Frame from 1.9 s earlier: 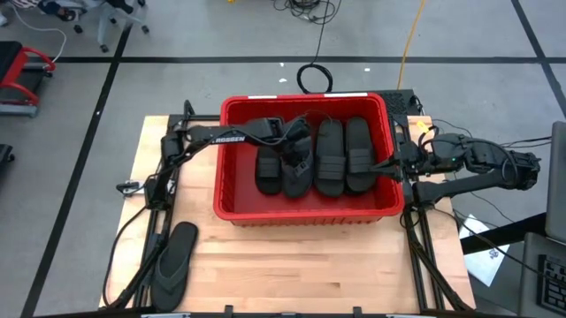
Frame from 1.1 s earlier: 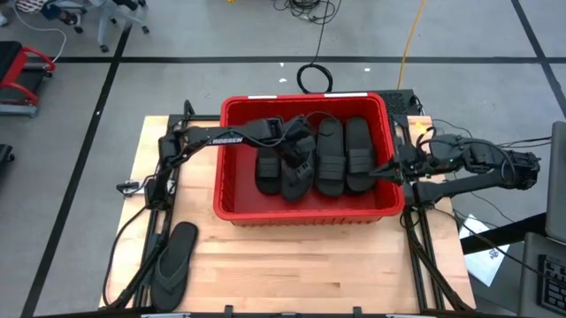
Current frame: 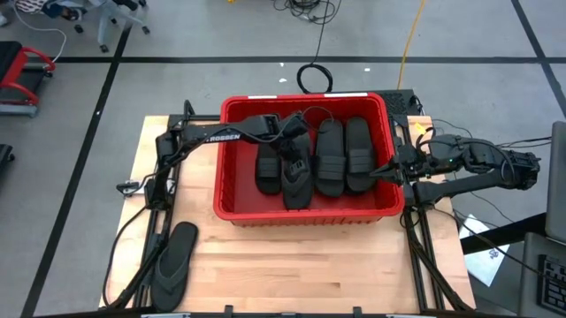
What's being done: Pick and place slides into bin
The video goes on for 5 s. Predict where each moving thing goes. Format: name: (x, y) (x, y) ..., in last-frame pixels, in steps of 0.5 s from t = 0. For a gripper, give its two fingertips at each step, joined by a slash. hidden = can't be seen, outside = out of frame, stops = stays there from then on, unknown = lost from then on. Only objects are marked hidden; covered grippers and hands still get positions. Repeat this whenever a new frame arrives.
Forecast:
robot's left gripper: (301, 158)/(306, 171) (302, 133)/(302, 150) (224, 147)/(224, 148) (216, 189)/(216, 189) (199, 251)/(199, 251) (176, 277)/(178, 282) (177, 266)/(185, 278) (163, 272)/(175, 283) (174, 269)/(186, 279) (177, 271)/(181, 277) (182, 272)/(186, 277)

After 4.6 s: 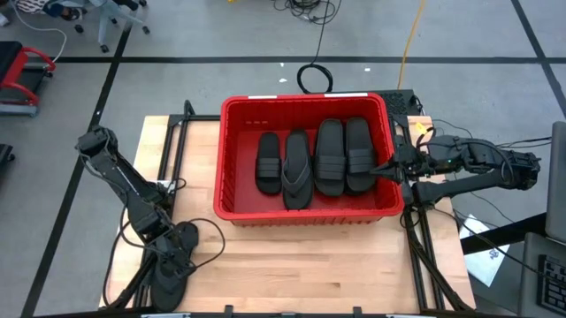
black flip-flop with grey straps: (174, 268) (175, 268) (197, 273) (223, 224) (248, 176) (263, 159) (269, 167) (271, 166) (271, 166) stops
robot's left gripper: (179, 271)/(182, 276) (182, 274)/(186, 278) (187, 290)/(187, 290) (215, 282)/(215, 282) (247, 158)/(247, 158) (269, 167)/(269, 167) (280, 174)/(280, 174) (287, 167)/(287, 167) (287, 169)/(289, 171) (286, 168)/(293, 174) (283, 164)/(292, 169)
robot's right gripper: (370, 174)/(370, 174) (370, 174)/(370, 174) (370, 174)/(370, 174) (370, 174)/(370, 174) (370, 173)/(370, 173) (368, 161)/(368, 161) stops

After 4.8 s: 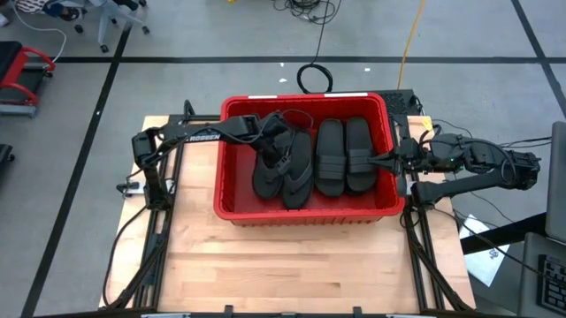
robot's left gripper: (286, 165)/(292, 172) (279, 164)/(290, 168) (281, 178)/(293, 181) (282, 175)/(294, 178) (281, 172)/(293, 175) (277, 170)/(288, 176) (273, 160)/(284, 166) (282, 168)/(282, 169) (266, 173)/(266, 173) (234, 152)/(234, 152) (226, 165)/(226, 165)
robot's right gripper: (369, 162)/(369, 162) (368, 162)/(368, 162) (369, 162)/(369, 162) (369, 166)/(369, 166) (369, 168)/(369, 168) (369, 168)/(369, 168) (369, 168)/(369, 168) (369, 172)/(369, 172) (381, 173)/(381, 173) (383, 171)/(383, 171) (389, 169)/(389, 169)

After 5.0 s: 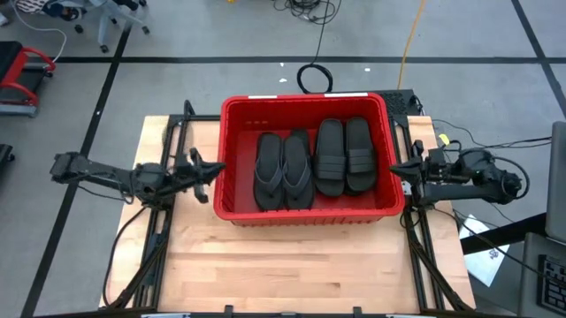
robot's left gripper: (226, 165)/(226, 165) (220, 168)/(220, 168) (199, 170)/(199, 170) (206, 179)/(206, 179) stops
robot's right gripper: (389, 169)/(389, 169) (388, 166)/(388, 166) (388, 162)/(388, 162) (378, 165)/(378, 165) stops

